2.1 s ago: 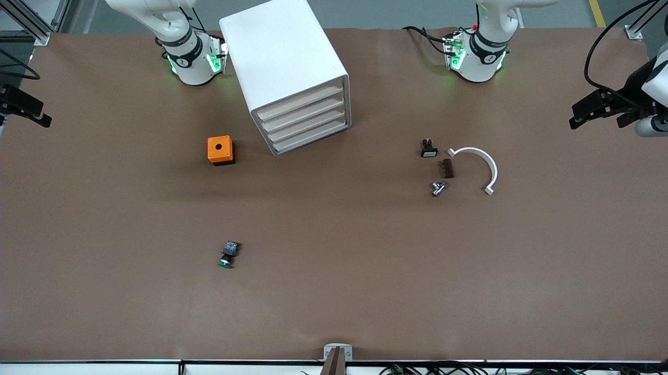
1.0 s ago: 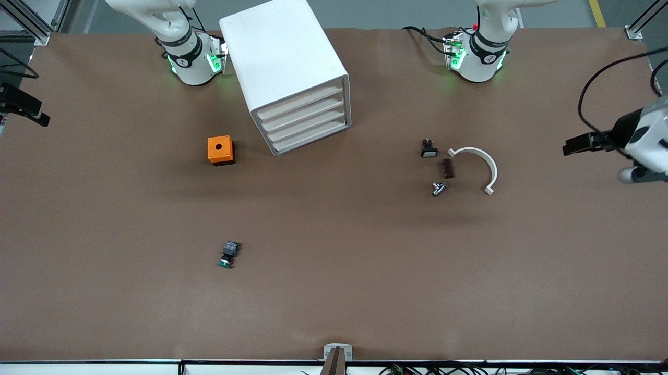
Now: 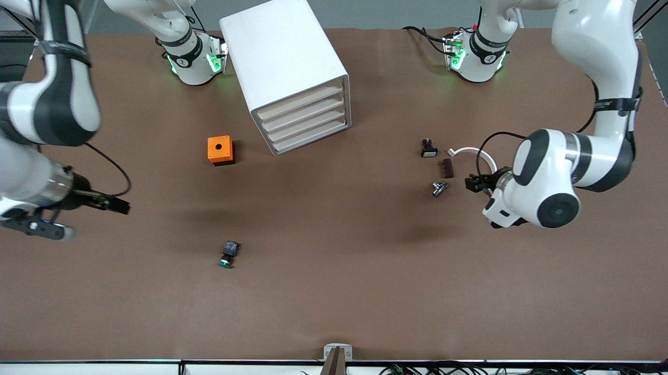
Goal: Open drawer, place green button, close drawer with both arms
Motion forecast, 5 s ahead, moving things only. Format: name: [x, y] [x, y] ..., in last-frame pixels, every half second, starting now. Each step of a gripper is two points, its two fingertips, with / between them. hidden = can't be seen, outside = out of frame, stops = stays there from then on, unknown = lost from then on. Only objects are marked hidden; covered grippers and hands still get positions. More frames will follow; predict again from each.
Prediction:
green push button: [229, 254] [229, 254] [229, 254] [229, 254] [227, 255] [231, 243] [237, 226] [241, 208] [243, 199] stops
white drawer: [293, 98] [293, 98] [293, 98] [293, 98] [293, 98] [293, 98] [293, 98] [293, 98] [293, 98] [293, 98] [299, 111]
robot's left gripper: [471, 177]/[502, 170] [412, 177]/[438, 159] [370, 176]/[385, 150] [351, 169]/[355, 144] [338, 156]/[339, 137] [332, 140]/[332, 128] [328, 130]/[328, 119] [326, 118]/[325, 109] [324, 111]/[324, 107] [325, 113]/[325, 110] [331, 126]/[331, 124]
robot's right gripper: [93, 202]/[127, 211] [172, 228]/[200, 238] [204, 236]/[230, 245] [214, 238]/[239, 247] [220, 244]/[238, 250] [224, 247]/[235, 252] [238, 219]/[248, 226] [247, 188]/[257, 197] stops

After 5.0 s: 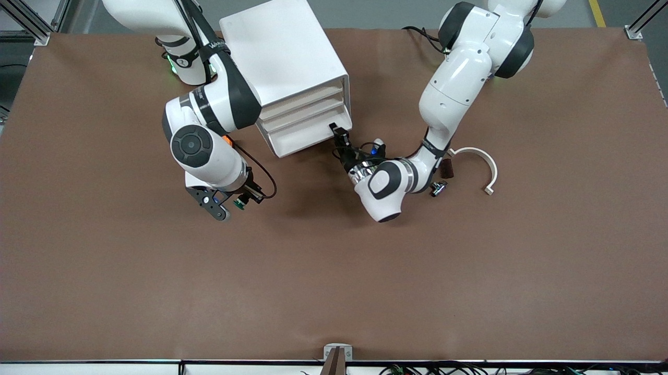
green push button: [244, 198] [280, 182] [318, 153] [328, 145] [331, 147] [332, 146] [332, 146] [332, 146] [332, 146] hidden hidden
white drawer: [299, 109] [307, 130] [311, 137] [311, 138] [311, 138] [311, 138] [311, 138] [311, 138] [311, 138] [307, 129] [297, 107]
robot's left gripper: [330, 125]/[330, 123] [341, 144]/[341, 142] [346, 154]/[345, 148] [349, 172]/[354, 153] [357, 187]/[372, 163] [362, 208]/[380, 187] [345, 213]/[367, 196] [335, 204]/[358, 190] [326, 195]/[349, 181] [312, 171]/[337, 160] [302, 150]/[326, 141]
robot's right gripper: [248, 185]/[258, 194] [283, 173]/[291, 182] [322, 145]/[330, 154] [332, 137]/[339, 147] [328, 138]/[342, 155] [267, 168]/[294, 185] [154, 196]/[189, 203] [74, 201]/[114, 198] [40, 192]/[84, 190] [12, 164]/[53, 165] [8, 126]/[53, 125]

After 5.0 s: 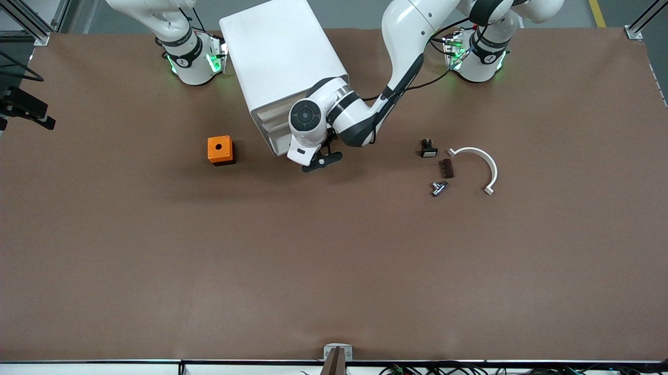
robot's left gripper: [302, 151]/[326, 141] [298, 144]/[321, 132] [298, 140]/[320, 127] [300, 148]/[322, 134] [335, 179]/[360, 163] [410, 180]/[443, 167] [476, 176]/[511, 165] [518, 169]/[555, 162] [534, 153]/[573, 148] [537, 145]/[576, 140] [544, 143]/[583, 139]
robot's right gripper: [7, 126]/[52, 126] [15, 123]/[60, 121] [22, 120]/[66, 118] stops

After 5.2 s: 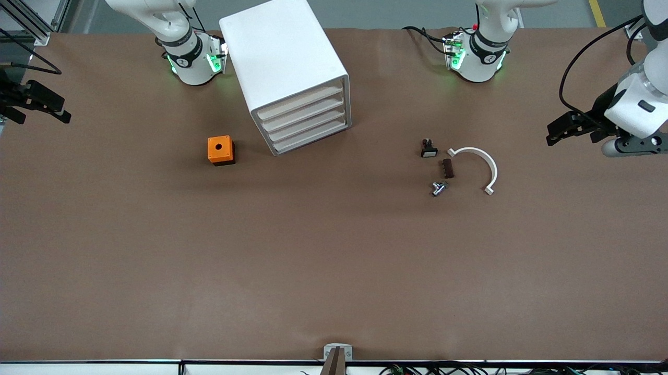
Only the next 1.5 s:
robot's left gripper: [550, 143]/[590, 140] [563, 142]/[605, 140] [567, 141]/[610, 139] [570, 140]/[614, 138]

